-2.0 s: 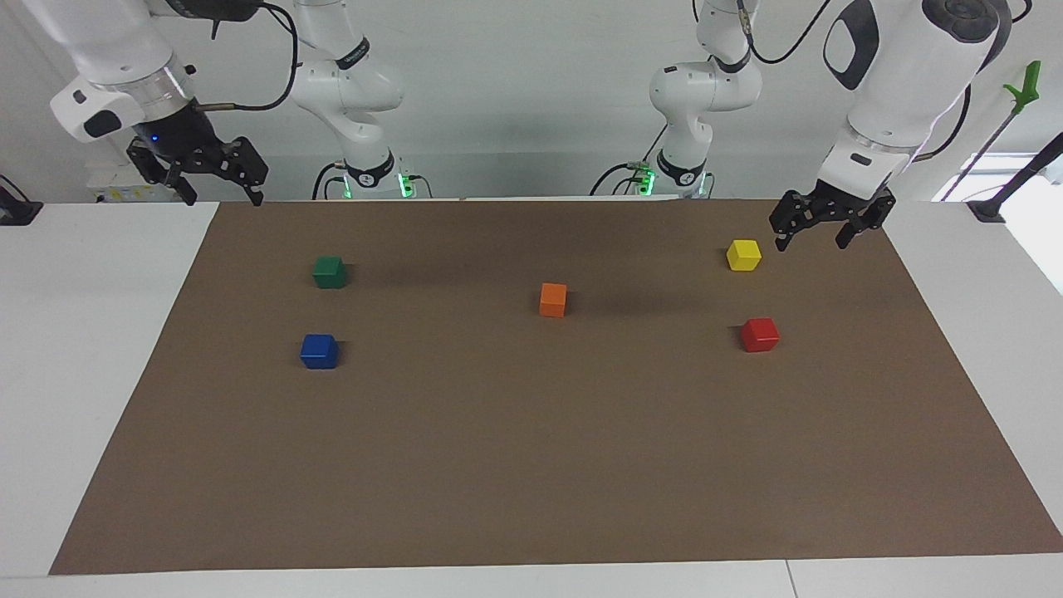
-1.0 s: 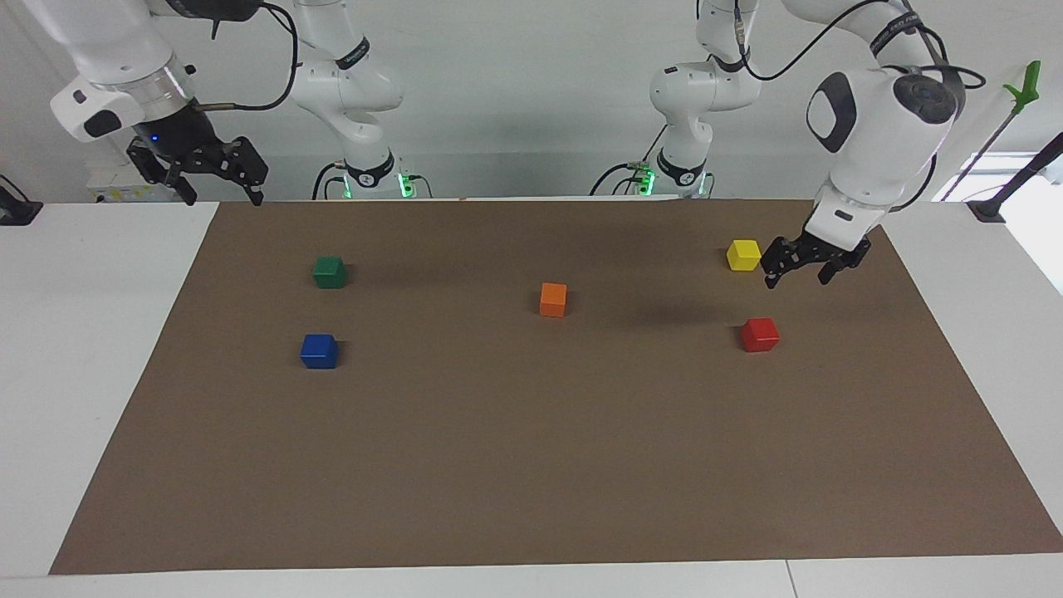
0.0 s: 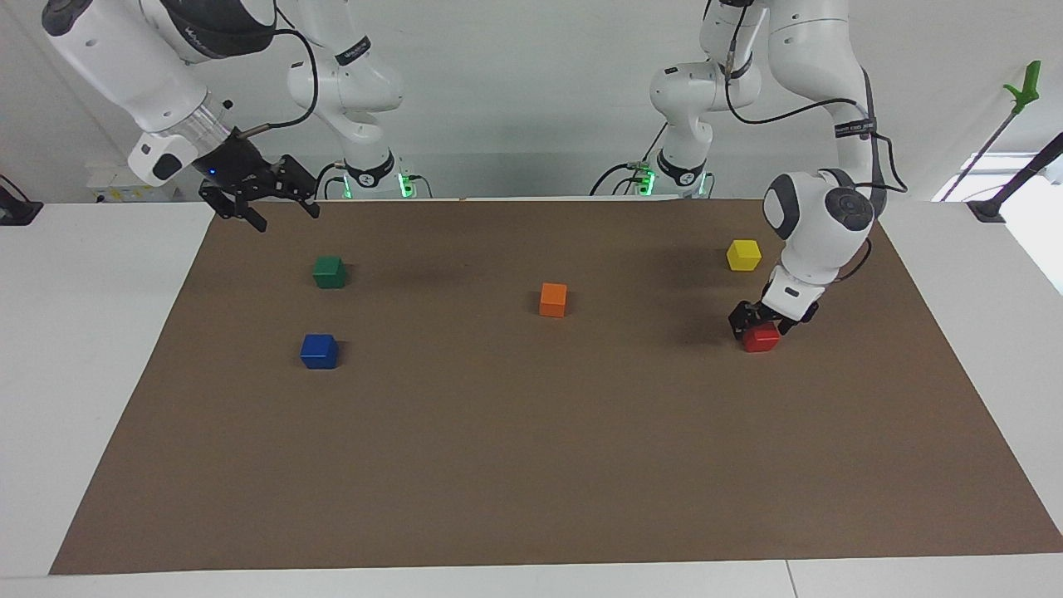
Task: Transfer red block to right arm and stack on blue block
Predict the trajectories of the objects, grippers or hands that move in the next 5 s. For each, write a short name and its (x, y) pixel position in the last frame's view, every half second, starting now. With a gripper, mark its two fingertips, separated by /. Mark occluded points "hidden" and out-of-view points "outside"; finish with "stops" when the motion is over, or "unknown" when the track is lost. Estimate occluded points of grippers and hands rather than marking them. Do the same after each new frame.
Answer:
red block: (759, 334) (744, 311) (720, 272) (612, 202) (538, 180) (516, 178) stops
robot's left gripper: (738, 337)/(779, 331) (744, 338)/(766, 333) (717, 287)/(738, 276) (608, 210)/(620, 193) (536, 193)/(539, 170) (511, 195)/(512, 173) (510, 195)/(511, 173) (511, 194)/(512, 172) (511, 191)/(513, 170) (510, 189)/(517, 154) (555, 195)/(566, 163)
robot's right gripper: (268, 227)/(316, 214) (320, 243)/(342, 209) (389, 233)/(389, 192) (457, 198)/(434, 153) (502, 188)/(466, 151) (523, 184)/(482, 154) (535, 187)/(493, 160) (536, 180)/(499, 156) (534, 172)/(509, 156) stops

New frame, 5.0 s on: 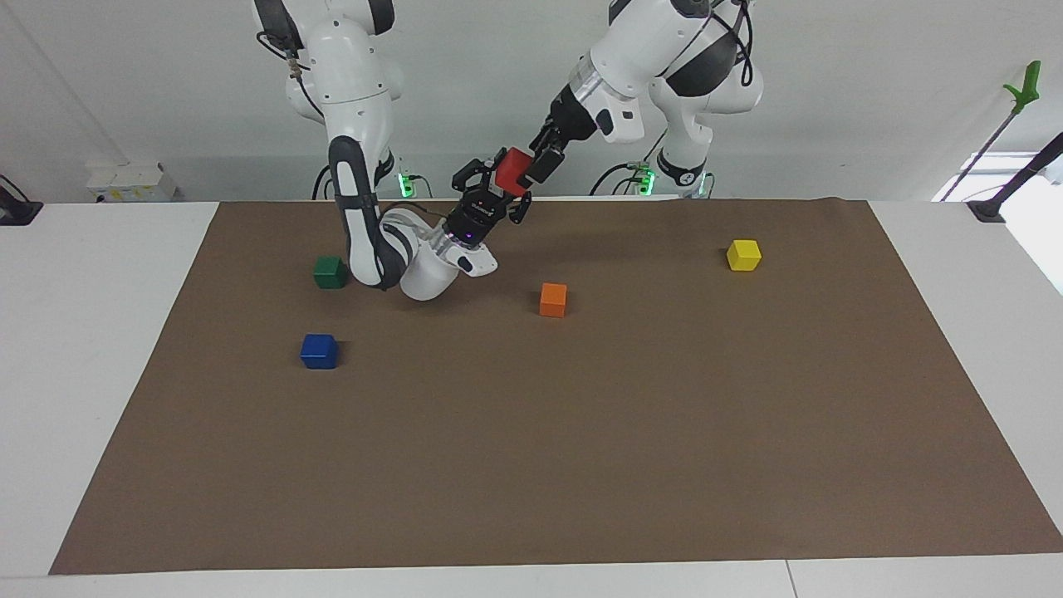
red block: (513, 171) (509, 187) (494, 193) (434, 191) (364, 201) (317, 249) (307, 295) (306, 310) (309, 331) stops
robot's left gripper: (559, 197)/(570, 165) (673, 235)/(697, 210) (751, 233)/(792, 219) (773, 248)/(824, 238) (788, 259)/(841, 252) (775, 257)/(830, 253) (778, 253)/(832, 249) (780, 249)/(836, 245) stops
robot's right gripper: (530, 170)/(505, 154) (529, 185)/(506, 166) (507, 191)/(490, 168) (441, 189)/(439, 164) (364, 200)/(380, 181) (300, 246)/(330, 239) (296, 289)/(325, 286) (297, 314)/(325, 309) (297, 329)/(324, 324) (298, 330)/(326, 327) (285, 328)/(332, 325)

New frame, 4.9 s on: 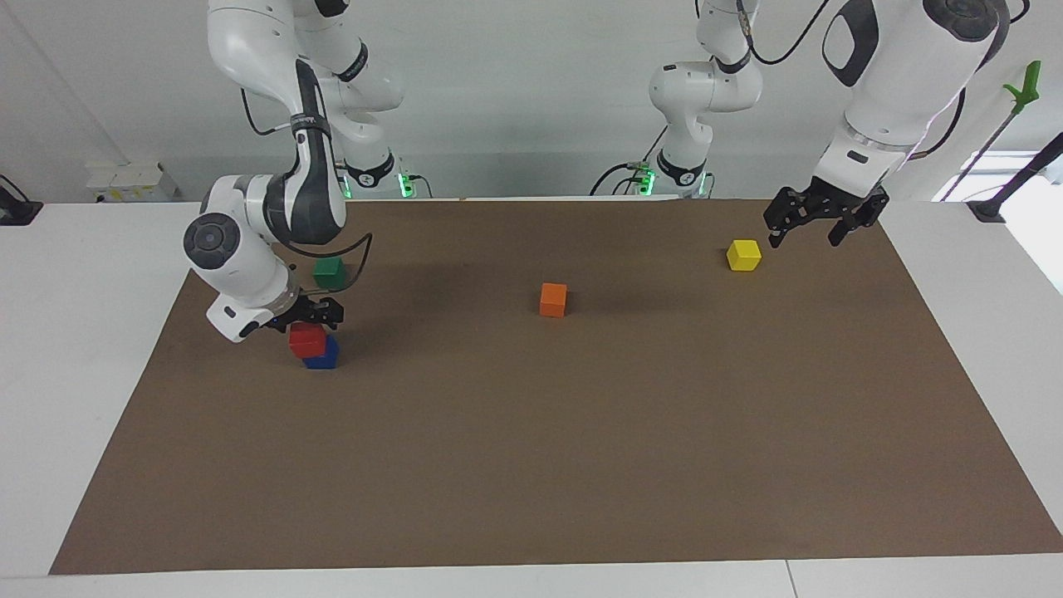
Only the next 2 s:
robot's right gripper: (288, 328)/(332, 326) (250, 310)/(305, 305) (220, 245)/(281, 238) (206, 209)/(268, 204) (201, 210)/(262, 205)

